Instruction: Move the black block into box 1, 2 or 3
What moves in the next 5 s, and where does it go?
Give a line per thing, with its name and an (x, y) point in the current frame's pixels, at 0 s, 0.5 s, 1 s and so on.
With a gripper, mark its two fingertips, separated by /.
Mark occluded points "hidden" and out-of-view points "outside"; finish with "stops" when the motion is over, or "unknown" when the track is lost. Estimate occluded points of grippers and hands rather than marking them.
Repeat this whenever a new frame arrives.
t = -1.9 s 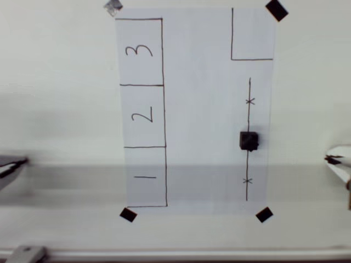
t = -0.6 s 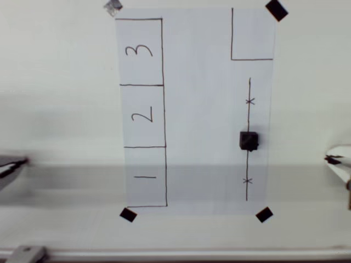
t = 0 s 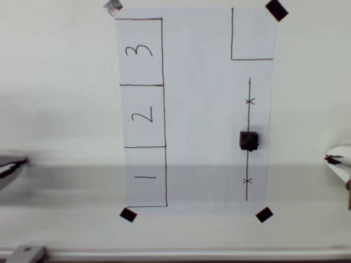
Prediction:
gripper: (327, 154)/(327, 154) (327, 154)/(327, 154) (327, 154)/(327, 154) (327, 154)/(327, 154) (327, 154)/(327, 154) (327, 154)/(327, 154) (327, 154)/(327, 154) (329, 157)/(329, 157) (307, 165)/(307, 173) (284, 164)/(284, 190) (266, 161)/(267, 192)

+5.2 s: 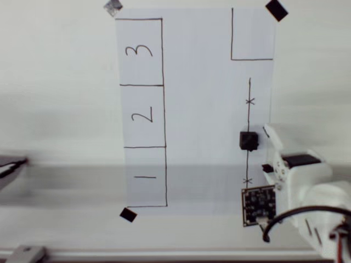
black block: (249, 141) (249, 141) (249, 141) (249, 141) (249, 141) (249, 145) (238, 154) (212, 165) (171, 142) (151, 118) (149, 100)
gripper: (263, 159)/(265, 192) (254, 155)/(256, 192) (243, 155)/(245, 192) (244, 152)/(247, 188) (243, 151)/(246, 187) (242, 151)/(243, 166) (241, 151)/(241, 161) (207, 163)/(207, 174) (166, 141)/(165, 153) (147, 118)/(145, 129) (144, 101)/(142, 112)

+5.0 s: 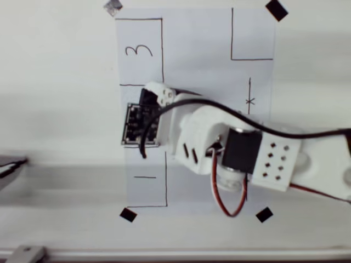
black block: (149, 100) (143, 67) (144, 52) (145, 51) (151, 56) stops
gripper: (144, 101)/(142, 112) (134, 65)/(131, 77) (139, 49)/(135, 61) (135, 50)/(132, 61) (133, 49)/(125, 76) (133, 52)/(122, 84) (136, 66)/(122, 103) (162, 124)/(153, 164) (211, 160)/(204, 200) (261, 176)/(257, 215) (288, 169)/(288, 173)

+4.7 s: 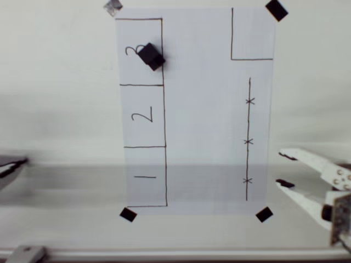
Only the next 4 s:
gripper: (277, 173)/(275, 195) (292, 168)/(292, 168) (296, 163)/(296, 163) (314, 155)/(314, 155) (327, 153)/(327, 153) stops

